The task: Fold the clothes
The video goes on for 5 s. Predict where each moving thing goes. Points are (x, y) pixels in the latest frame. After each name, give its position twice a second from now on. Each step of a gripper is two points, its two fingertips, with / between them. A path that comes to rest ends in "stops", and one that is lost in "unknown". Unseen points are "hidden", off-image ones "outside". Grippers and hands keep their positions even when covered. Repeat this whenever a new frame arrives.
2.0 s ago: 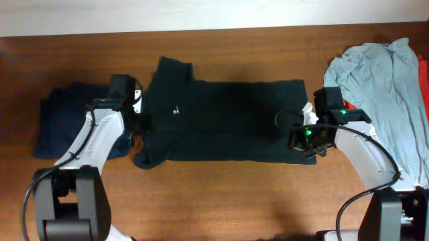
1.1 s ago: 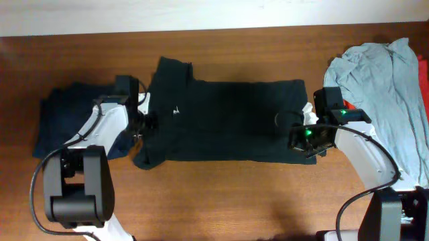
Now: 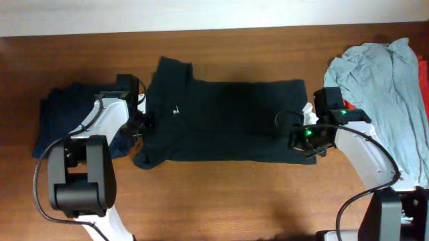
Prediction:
robot's left gripper: (144, 132)/(152, 131) (146, 121)/(146, 121) (145, 121)/(145, 121) (142, 123)/(147, 122) (137, 128)/(149, 125) (144, 131)/(144, 131) (143, 125)/(143, 125) (138, 128)/(145, 127) (133, 126)/(146, 124) (140, 125)/(143, 125) (141, 125)/(141, 125)

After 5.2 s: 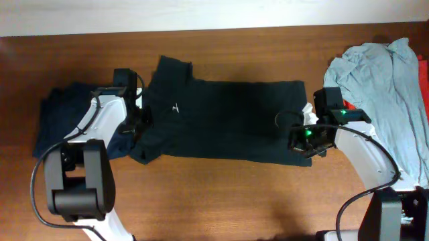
dark green T-shirt: (220, 118) (219, 117) (219, 117) (219, 117) (219, 117) (219, 117) (219, 117) (219, 117) (221, 118) (224, 120) (229, 122)
robot's left gripper: (142, 126)/(142, 126) (138, 100)/(138, 100) (129, 108)/(143, 107) (127, 130)/(143, 127) (130, 149)/(145, 145) (137, 144)/(138, 144) (137, 142)/(138, 142) (137, 142)/(138, 142) (137, 142)/(138, 142) (137, 143)/(137, 143) (128, 132)/(137, 131)
robot's right gripper: (289, 147)/(289, 147) (289, 146)/(289, 146) (289, 146)/(289, 146) (293, 146)/(297, 147) (295, 148)/(299, 150) (298, 149)/(303, 151) (310, 153)/(320, 159) (300, 158)/(309, 165) (309, 162)/(309, 162) (317, 163)/(317, 163) (325, 161)/(326, 161)

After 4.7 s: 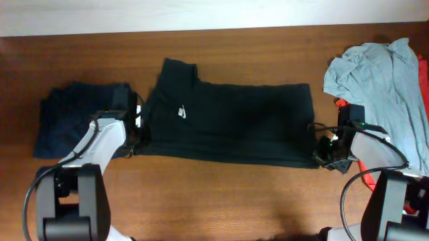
dark green T-shirt: (225, 120) (231, 123) (232, 123) (232, 123) (232, 123) (232, 123) (231, 124) (228, 129) (221, 142) stops
robot's left gripper: (137, 143)/(138, 143) (126, 134)/(136, 133) (130, 110)/(148, 109) (161, 91)/(173, 93) (162, 125)/(173, 126) (159, 146)/(165, 146) (161, 148)/(161, 148) (153, 166)/(153, 166) (138, 169)/(138, 169) (136, 111)/(148, 111) (156, 75)/(172, 79)
robot's right gripper: (320, 162)/(320, 162) (324, 161)/(329, 164) (326, 136)/(343, 147) (310, 116)/(325, 125) (303, 137)/(318, 145) (312, 152)/(312, 152) (308, 154)/(308, 154) (305, 170)/(305, 170) (316, 176)/(316, 176) (315, 136)/(325, 142) (311, 134)/(326, 141)

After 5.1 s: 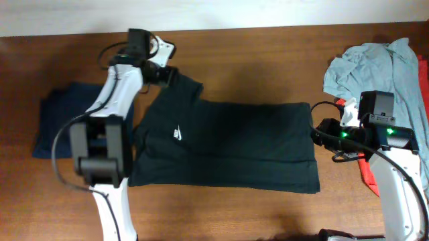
dark green T-shirt: (221, 142) (221, 142) (221, 142) (221, 143) (221, 144) (221, 144) (221, 144) (222, 145) (223, 150) (223, 155) (223, 156)
robot's left gripper: (160, 72)/(177, 77) (173, 73)/(183, 77) (174, 80)/(174, 80) (169, 91)/(169, 91) (169, 95)/(169, 95) (169, 94)/(169, 94) (169, 94)/(169, 94) (166, 99)/(166, 99) (161, 110)/(161, 110) (154, 118)/(154, 118) (152, 124)/(152, 124)
robot's right gripper: (311, 134)/(326, 141) (311, 134)/(326, 141) (312, 120)/(326, 127) (308, 100)/(322, 106) (303, 96)/(317, 101) (300, 102)/(308, 104) (302, 107)/(303, 107) (308, 109)/(309, 109) (310, 126)/(311, 126) (317, 133)/(317, 134) (310, 130)/(311, 130)

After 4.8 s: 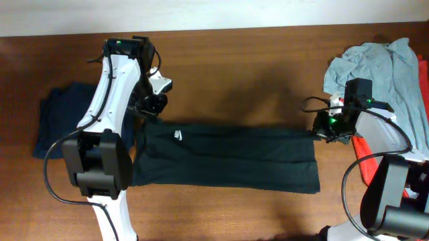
robot's left gripper: (153, 122)/(153, 122) (151, 127)/(151, 127) (145, 127)/(151, 129) (150, 121)/(157, 123) (128, 98)/(138, 98) (155, 123)/(167, 123) (161, 133)/(172, 133) (161, 135)/(172, 135) (156, 142)/(176, 142) (159, 151)/(168, 150) (145, 141)/(168, 139)
robot's right gripper: (314, 132)/(314, 132) (309, 131)/(310, 131) (308, 137)/(309, 137) (310, 139)/(317, 143) (320, 130)/(332, 135) (294, 120)/(304, 124) (277, 123)/(284, 126) (287, 152)/(292, 154) (290, 136)/(302, 140) stops

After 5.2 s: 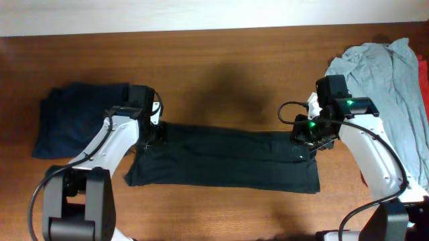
robot's left gripper: (150, 139)/(163, 139) (153, 147)/(153, 147) (141, 143)/(149, 143) (152, 130)/(165, 131) (171, 144)/(173, 144) (169, 158)/(172, 159) (170, 164)/(170, 164) (169, 163)/(169, 163) (169, 132)/(169, 132) (176, 168)/(176, 168) (170, 142)/(171, 142)

